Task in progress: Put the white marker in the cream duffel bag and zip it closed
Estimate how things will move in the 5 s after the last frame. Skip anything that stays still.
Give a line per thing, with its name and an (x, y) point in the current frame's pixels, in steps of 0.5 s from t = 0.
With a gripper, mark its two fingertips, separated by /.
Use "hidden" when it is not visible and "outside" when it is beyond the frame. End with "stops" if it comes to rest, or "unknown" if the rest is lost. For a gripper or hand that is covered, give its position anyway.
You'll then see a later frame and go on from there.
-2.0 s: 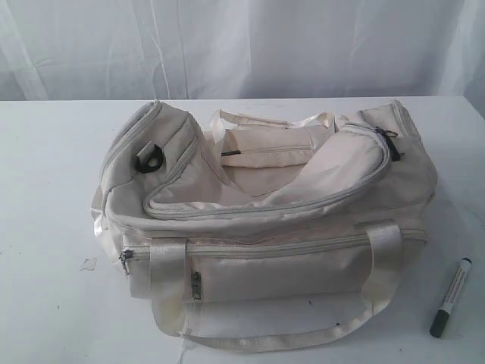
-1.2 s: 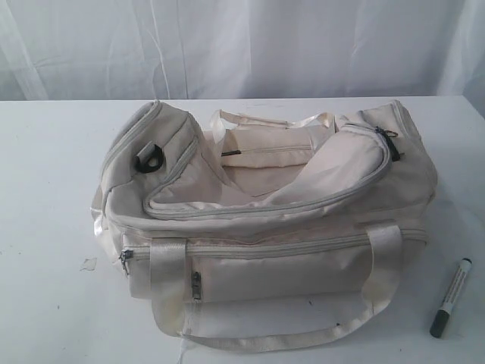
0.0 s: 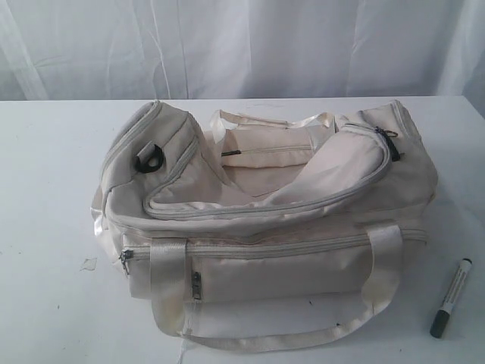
cream duffel bag: (264, 212) (264, 212) (264, 212) (264, 212) (264, 212) (264, 212) (263, 212) (262, 212) (261, 212) (258, 212) (253, 212)
robot's left gripper: outside outside outside outside outside outside outside outside (69, 142)/(76, 151) (296, 53)/(325, 69) (352, 46)/(381, 60)
robot's right gripper: outside (460, 129)/(477, 127) outside (451, 107)/(483, 118) (403, 142)/(430, 151) (393, 154)/(416, 162) (391, 155)/(412, 163) (391, 154)/(411, 162) (400, 154)/(403, 155) (381, 146)/(383, 147) (375, 142)/(377, 143)

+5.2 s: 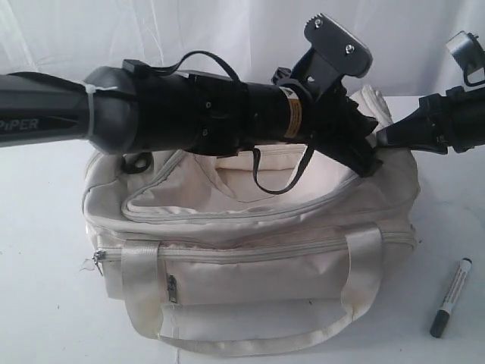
robot's left gripper: (353, 64)/(378, 81) (349, 76)/(372, 98) (354, 79)/(376, 101) (351, 91)/(354, 93) (340, 56)/(342, 58) (309, 86)/(327, 106) (326, 67)/(348, 87) (326, 81)/(347, 99) (331, 89)/(350, 105) (339, 88)/(341, 90) (345, 94)/(347, 96)

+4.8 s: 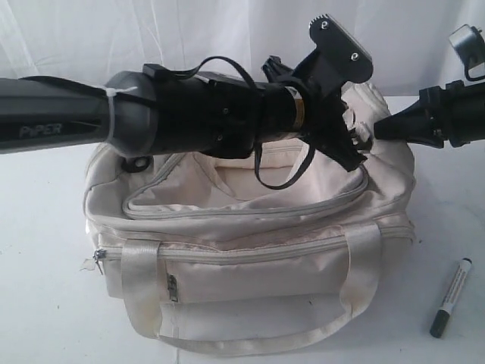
robot's left gripper: (343, 67)/(346, 69) (362, 120)/(364, 122) (317, 49)/(347, 76) (322, 62)/(352, 87) (328, 66)/(362, 81) (323, 88)/(353, 97) (334, 98)/(339, 100) (328, 51)/(335, 53) (309, 79)/(340, 85) (311, 93)/(341, 101) (318, 95)/(348, 102)

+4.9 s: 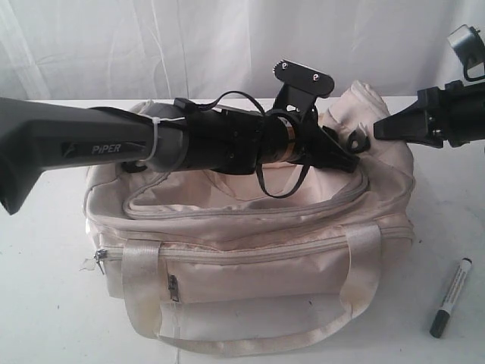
robot's left gripper: (315, 96)/(345, 103) (317, 125)/(345, 134) (303, 119)/(332, 129) (286, 117)/(315, 128) (280, 103)/(309, 113) (277, 101)/(306, 111) (277, 91)/(307, 101) (283, 81)/(313, 87) (282, 90)/(308, 95) (304, 106)/(306, 107) (302, 105)/(304, 105)
robot's right gripper: (373, 132)/(374, 133) (373, 132)/(374, 133) (376, 132)/(377, 133) (379, 134)/(380, 135) (376, 135)/(377, 136) (385, 118)/(386, 118) (386, 123)/(388, 124) stops

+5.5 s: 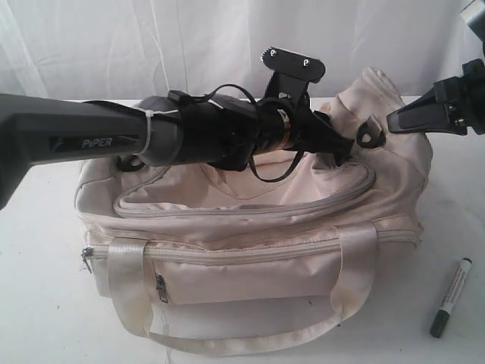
robot's left gripper: (303, 89)/(333, 94) (275, 94)/(300, 88) (286, 105)/(310, 98) (295, 118)/(318, 111) (303, 120)/(323, 115) (287, 86)/(290, 85) (270, 89)/(273, 87) (268, 90)/(271, 88) (271, 92)/(274, 91) (271, 93)/(274, 92) (272, 84)/(275, 82)
robot's right gripper: (386, 125)/(388, 125) (387, 124)/(388, 125) (387, 124)/(389, 125) (387, 124)/(389, 125) (387, 124)/(389, 125) (398, 131)/(400, 131) (411, 135)/(413, 136) (413, 103)/(429, 105) (345, 130)/(355, 130) (342, 148)/(342, 148) (341, 158)/(341, 158)

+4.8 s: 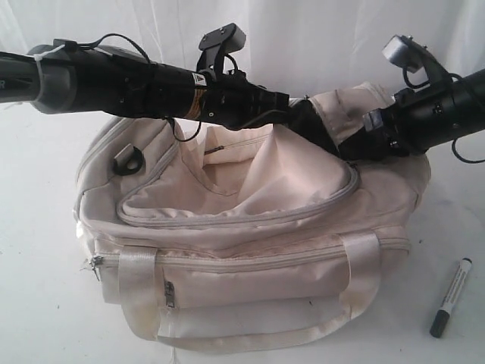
cream duffel bag: (252, 211) (247, 209) (244, 204) (239, 201) (234, 203) (232, 209) (230, 209) (228, 210) (225, 212) (219, 214) (216, 216)
robot's left gripper: (272, 92)/(275, 91) (271, 73)/(274, 72) (255, 52)/(258, 51) (248, 49)/(250, 48) (249, 49)/(251, 47) stops
robot's right gripper: (339, 155)/(340, 155) (353, 167)/(353, 167) (373, 174)/(373, 174) (376, 152)/(381, 151) (335, 99)/(348, 103) (317, 131)/(330, 132) (335, 166)/(349, 165) (324, 164)/(338, 165) (319, 158)/(333, 159) (304, 187)/(318, 186) (288, 197)/(316, 200)

